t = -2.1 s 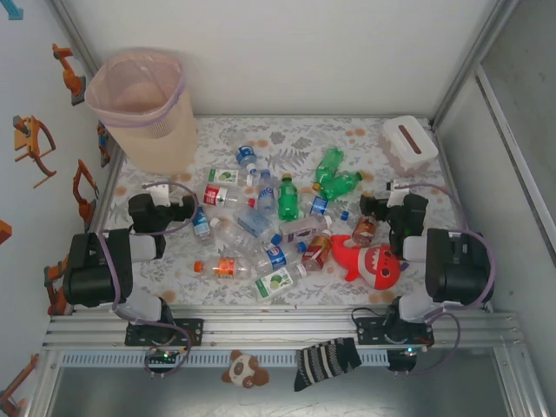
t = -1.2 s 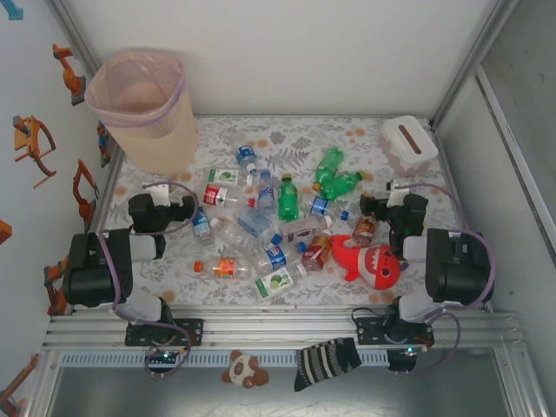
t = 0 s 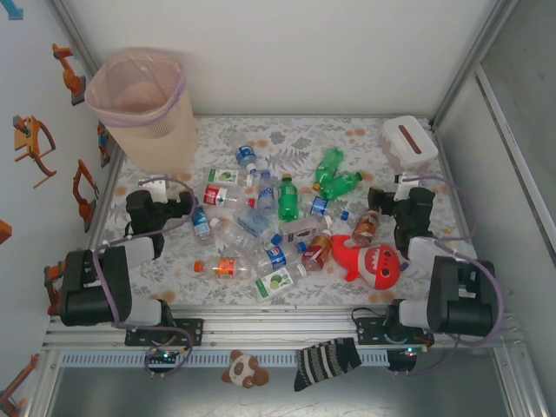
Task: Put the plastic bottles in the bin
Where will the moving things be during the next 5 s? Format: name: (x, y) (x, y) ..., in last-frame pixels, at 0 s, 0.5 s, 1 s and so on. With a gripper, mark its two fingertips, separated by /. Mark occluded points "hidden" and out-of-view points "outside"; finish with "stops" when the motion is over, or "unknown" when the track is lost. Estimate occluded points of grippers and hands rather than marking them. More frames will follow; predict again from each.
small clear bottle with blue label: (201, 223) (201, 223) (201, 223) (201, 223) (201, 223) (200, 223) (197, 221) (182, 184) (162, 123) (148, 83) hidden
robot's left gripper: (160, 189)/(189, 191) (153, 185)/(184, 181) (163, 209)/(192, 199) (182, 223)/(205, 214) (186, 225)/(206, 217) (190, 221)/(207, 216) (189, 216)/(203, 212) (179, 185)/(193, 182) (152, 121)/(166, 119) (138, 68)/(153, 68) (134, 64)/(149, 64)
robot's right gripper: (375, 187)/(403, 188) (388, 173)/(412, 180) (384, 179)/(407, 186) (385, 173)/(408, 180) (385, 174)/(408, 182) (386, 174)/(410, 181) (388, 172)/(412, 179) (390, 167)/(414, 175) (391, 169)/(416, 176) (391, 171)/(416, 178) (389, 176)/(413, 183)

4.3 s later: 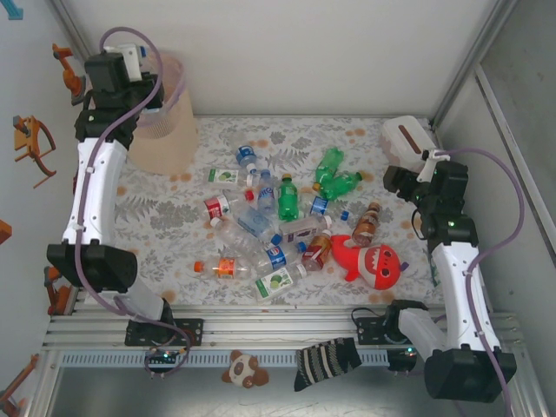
beige bin with pink liner: (144, 111) (144, 113) (144, 114) (144, 116) (140, 136) (136, 156) stops
small clear bottle with blue label: (148, 83) hidden hidden hidden hidden (148, 157) (148, 158) hidden hidden hidden hidden
robot's left gripper: (140, 81)/(155, 81) (134, 56)/(149, 56) (137, 93)/(150, 93) (139, 116)/(152, 116) (139, 145)/(151, 146) (146, 160)/(159, 160) (146, 158)/(158, 158) (148, 174)/(164, 172) (136, 160)/(160, 156) (134, 145)/(159, 138) (135, 133)/(161, 128)
robot's right gripper: (391, 170)/(416, 177) (390, 174)/(414, 181) (383, 180)/(407, 187) (375, 183)/(398, 189) (369, 180)/(393, 185) (366, 180)/(389, 185) (366, 180)/(389, 185) (366, 180)/(389, 185) (369, 180)/(393, 185) (372, 181)/(396, 186) (373, 178)/(398, 182)

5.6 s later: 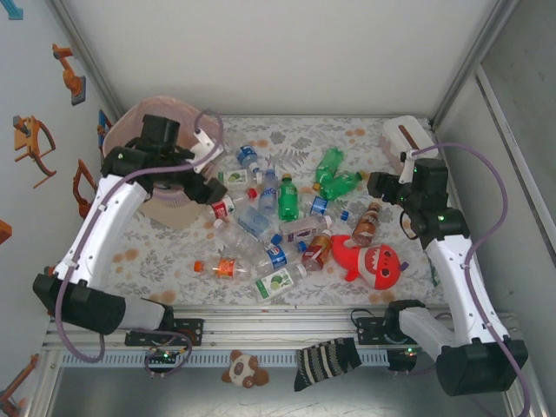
beige bin with pink liner: (163, 161) (169, 162) (161, 159) (156, 149) (152, 139) stops
robot's left gripper: (209, 170)/(224, 190) (212, 177)/(223, 199) (194, 157)/(203, 167) (175, 132)/(185, 140) (171, 125)/(191, 138) (198, 140)/(214, 159) (243, 209)/(253, 228) (257, 261)/(270, 281) (254, 281)/(272, 307) (258, 283)/(275, 308) (260, 282)/(272, 301)

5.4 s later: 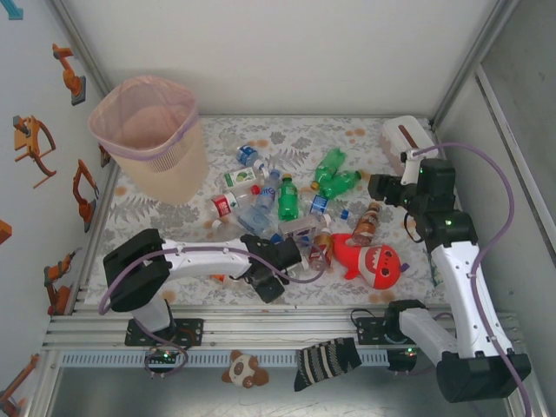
clear bottle with lime label: (281, 274) (285, 270) (288, 239) (248, 159) (183, 108) (151, 102) hidden hidden hidden hidden hidden
robot's left gripper: (261, 274)/(272, 292) (267, 271)/(276, 289) (264, 233)/(276, 251) (226, 171)/(244, 185) (166, 128)/(189, 135) (136, 124)/(159, 126) (149, 146)/(169, 147) (155, 158)/(174, 159) (155, 159)/(178, 159) (145, 138)/(171, 139) (145, 141)/(173, 143)
robot's right gripper: (374, 178)/(400, 180) (377, 173)/(404, 175) (379, 168)/(406, 170) (379, 168)/(406, 170) (378, 168)/(404, 170) (375, 162)/(401, 164) (373, 161)/(399, 163) (373, 160)/(399, 162) (373, 162)/(399, 164) (370, 168)/(395, 172) (364, 196)/(387, 203)

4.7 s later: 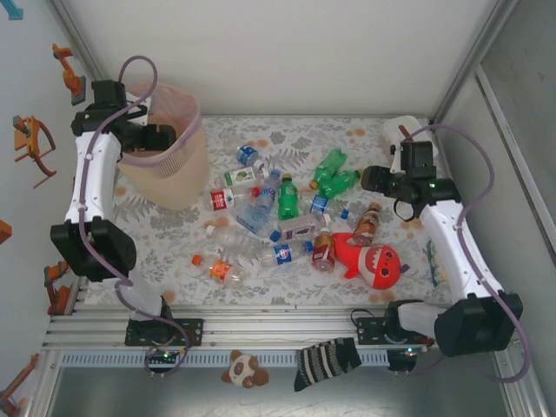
brown coffee bottle: (366, 226) (366, 226) (366, 226) (366, 226) (368, 223) (370, 205) (359, 170) (323, 151) (298, 150) (293, 149) (292, 147)
robot's left gripper: (145, 140)/(172, 141) (144, 138)/(172, 139) (141, 118)/(170, 120) (149, 120)/(177, 123) (162, 121)/(189, 125) (172, 116)/(197, 120) (199, 111)/(218, 123) (252, 121)/(260, 149) (290, 132)/(292, 165) (305, 146)/(303, 175) (305, 150)/(302, 172)
robot's right gripper: (367, 178)/(391, 183) (363, 206)/(385, 214) (358, 218)/(381, 227) (354, 229)/(375, 238) (357, 228)/(374, 236) (362, 217)/(378, 223) (348, 182)/(363, 181) (317, 173)/(326, 161) (297, 179)/(304, 163) (293, 178)/(299, 161) (291, 177)/(299, 158)

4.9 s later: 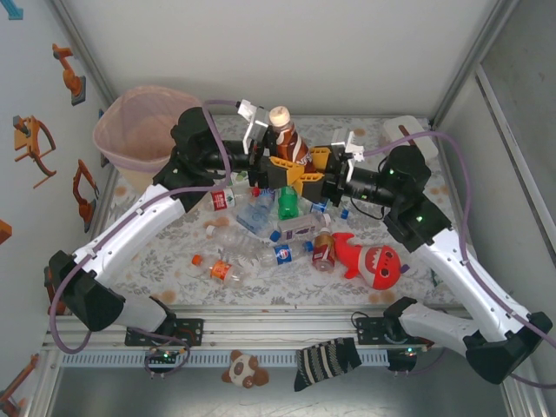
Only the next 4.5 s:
brown coffee bottle: (292, 147) (291, 146) (249, 119) (171, 97) (149, 111) (140, 134) (147, 146) hidden (152, 155) (159, 156)
robot's left gripper: (305, 149)/(302, 173) (303, 151)/(301, 170) (262, 122)/(270, 138) (179, 100)/(196, 107) (145, 112)/(163, 117) (135, 128)/(151, 136) (136, 143)/(151, 152) (143, 157)/(160, 167) (142, 153)/(165, 165) (136, 131)/(163, 142)
robot's right gripper: (292, 177)/(298, 160) (292, 185)/(303, 159) (302, 188)/(317, 162) (301, 185)/(318, 161) (298, 187)/(315, 163) (296, 188)/(313, 163) (295, 190)/(311, 164) (296, 189)/(312, 164) (297, 188)/(315, 163) (303, 182)/(324, 161)

